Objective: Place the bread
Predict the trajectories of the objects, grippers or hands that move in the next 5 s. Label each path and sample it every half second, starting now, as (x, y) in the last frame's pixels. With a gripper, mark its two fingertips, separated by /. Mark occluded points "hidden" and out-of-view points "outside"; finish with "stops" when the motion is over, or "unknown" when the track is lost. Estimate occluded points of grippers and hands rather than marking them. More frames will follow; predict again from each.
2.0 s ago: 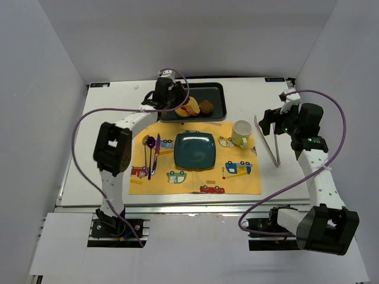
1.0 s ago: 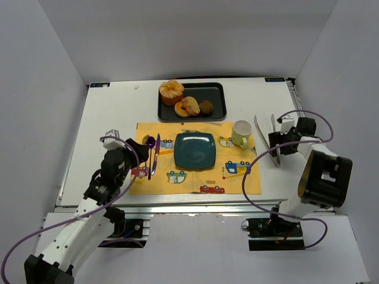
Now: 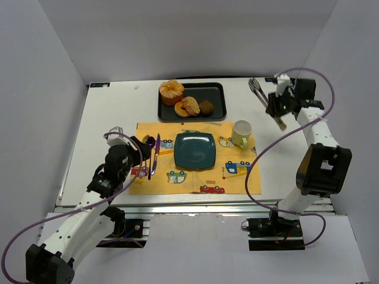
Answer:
metal tongs: (266, 102) (238, 86) (227, 107) (225, 110) (224, 111) (223, 110) (225, 104) (218, 126) (221, 142) (221, 148) (223, 116)
dark brown pastry: (206, 107) (206, 107) (206, 107) (206, 107) (206, 107) (205, 106) (203, 94) (197, 119) (197, 137) (195, 145) (195, 145)
bread slice: (191, 106) (191, 106) (191, 106) (191, 106) (191, 106) (190, 105) (198, 107) (207, 107) stops
robot's right gripper: (266, 112)/(271, 109) (231, 96)/(236, 91) (230, 111)/(233, 105) (228, 116)/(231, 109) (226, 117)/(230, 110) (228, 117)/(231, 111) (231, 112)/(232, 110) (232, 130)/(233, 128) (232, 151)/(233, 146) (230, 156)/(232, 148) (229, 122)/(230, 119)

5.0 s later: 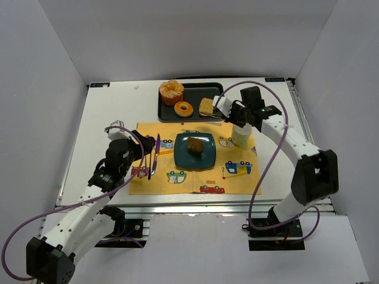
metal tongs: (223, 116) (228, 114) (228, 115) (225, 113) (221, 109) (220, 132) (227, 146) (229, 147) (228, 146) (227, 145) (277, 120)
bread slice: (207, 106) (207, 107) (207, 107) (206, 106) (202, 100) (199, 124) (201, 138) (203, 140) (204, 141) stops
robot's right gripper: (230, 120)/(231, 117) (239, 113)/(239, 107) (238, 115)/(237, 108) (235, 114)/(235, 109) (233, 108)/(233, 106) (236, 135)/(236, 133) (237, 152)/(238, 147) (238, 153)/(239, 146) (239, 155)/(241, 148) (239, 151)/(240, 145) (280, 125)/(281, 125)

